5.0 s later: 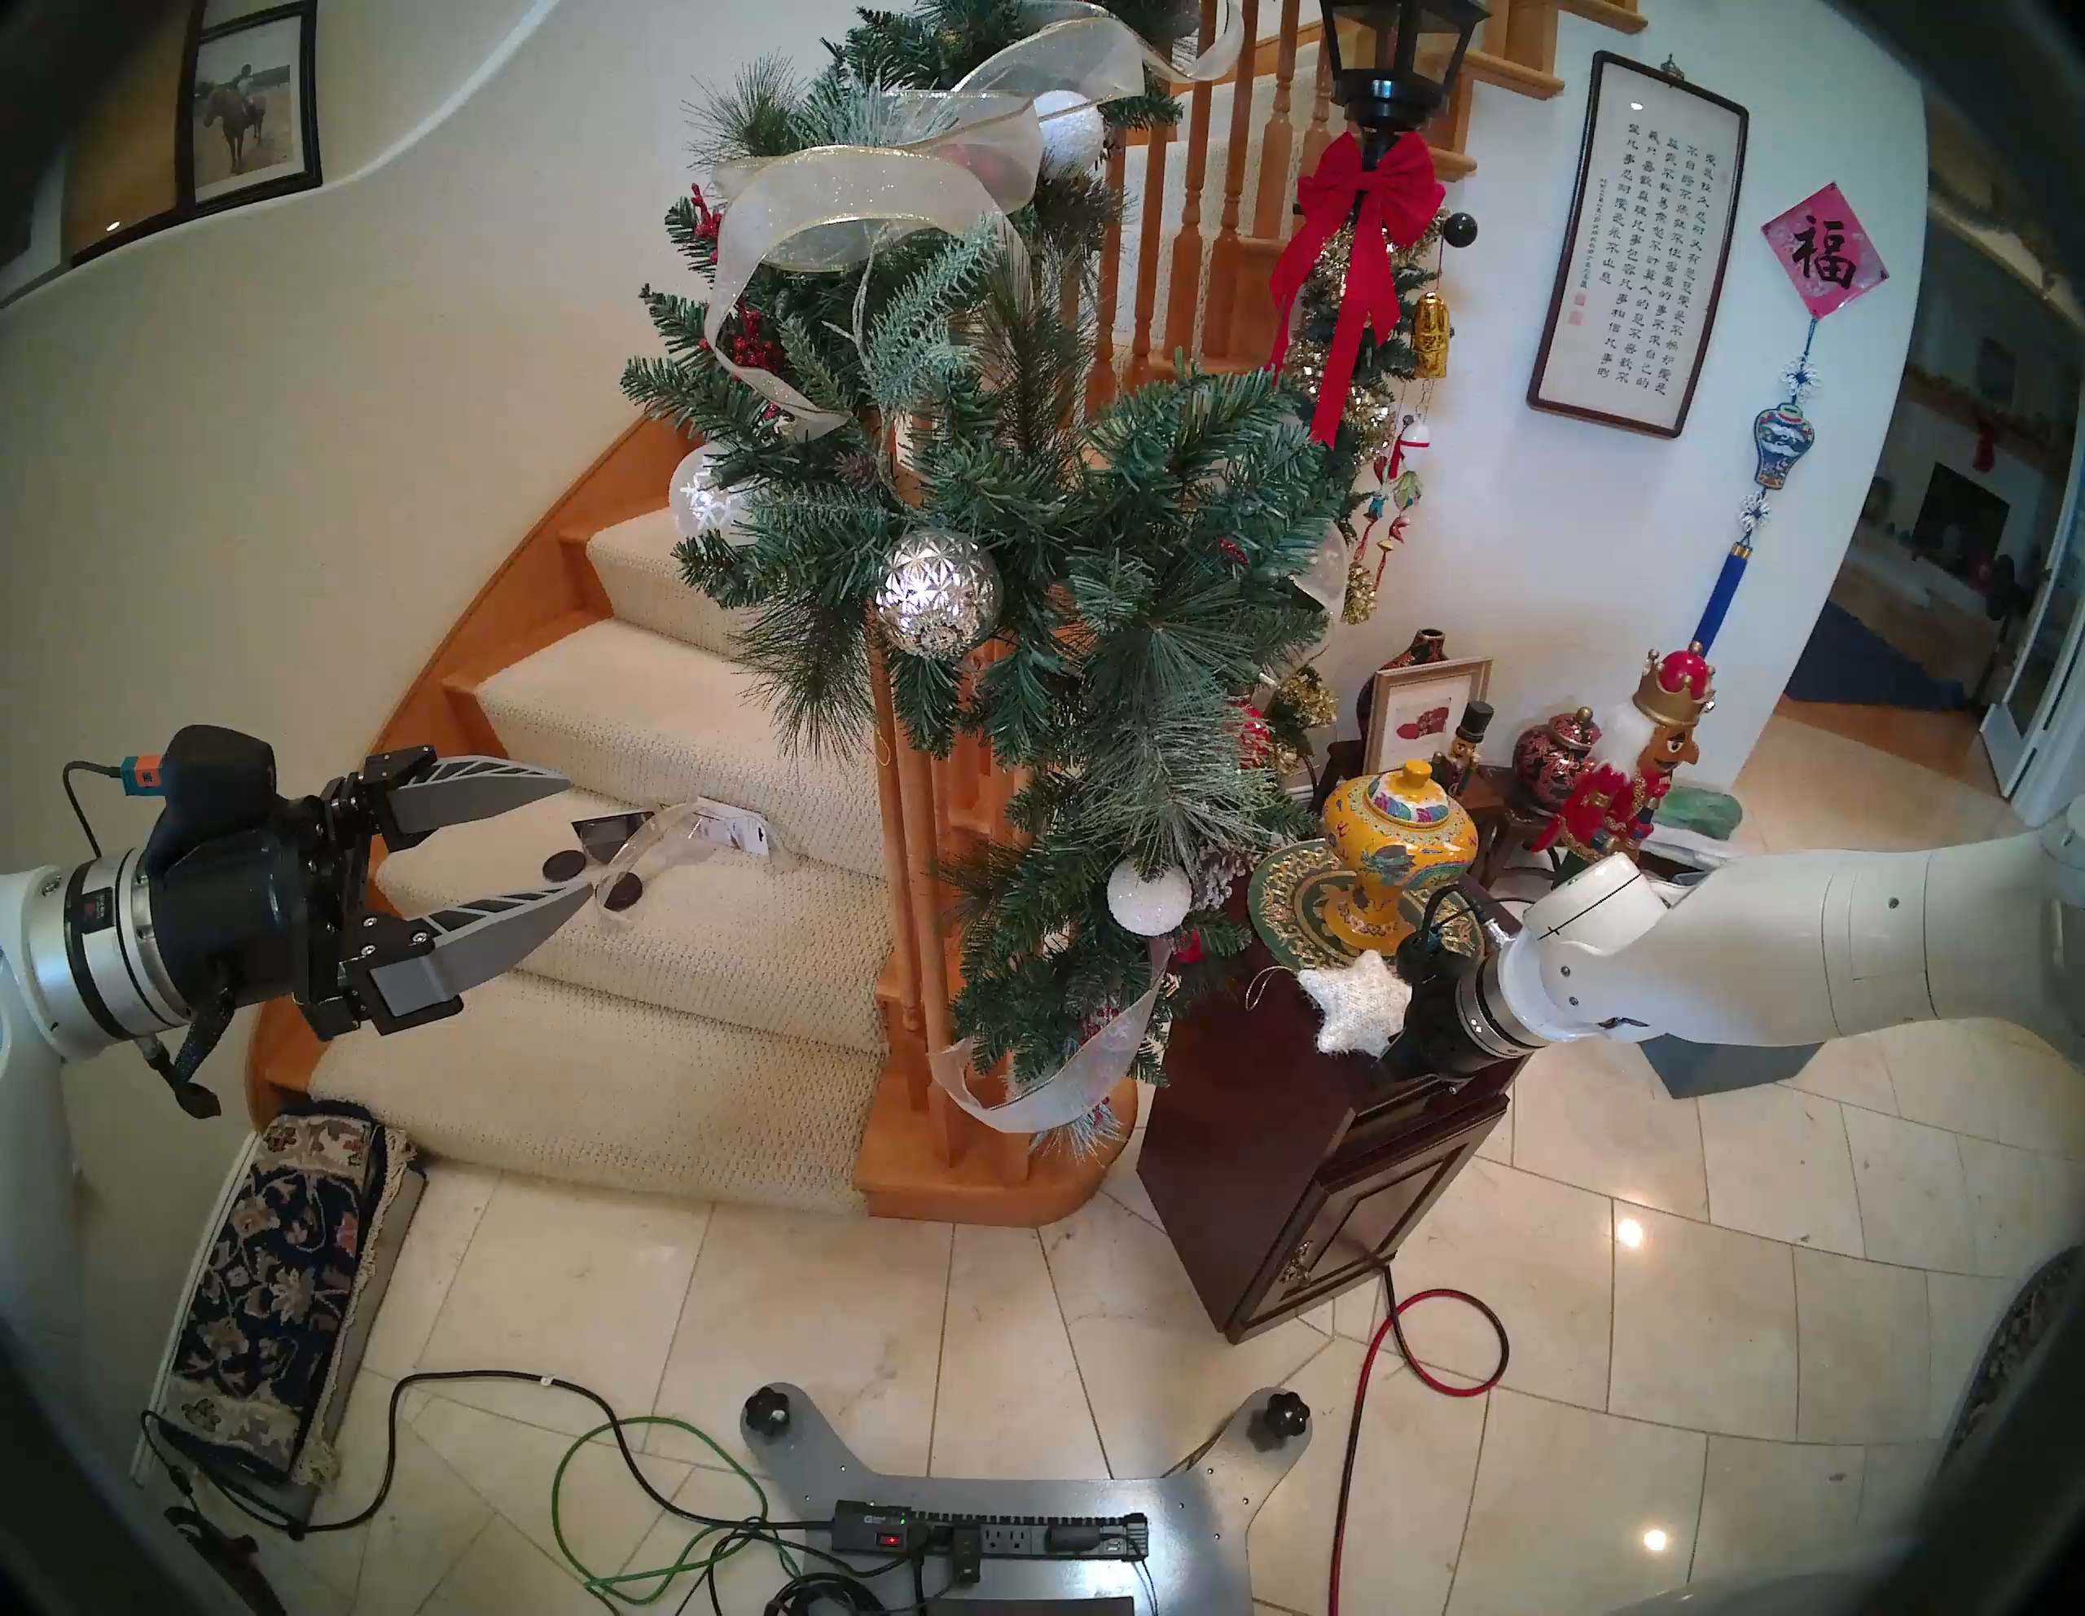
white star ornament: [1355, 1007] [1372, 1026] [1404, 1062] [1415, 1050] [1427, 1053] [1440, 1056] [1438, 1012] [1437, 968] [1437, 932] [1437, 897] [1440, 876]
robot's right gripper: [1410, 1051]/[1408, 1052] [1427, 1078]/[1425, 1079] [1461, 1112]/[1460, 1113] [1463, 1098]/[1461, 1099] [1482, 1113]/[1480, 1114] [1494, 1115]/[1492, 1116] [1480, 1074]/[1479, 1075] [1487, 1033]/[1485, 1034] [1486, 990]/[1484, 991] [1491, 962]/[1489, 963] [1500, 930]/[1498, 931]

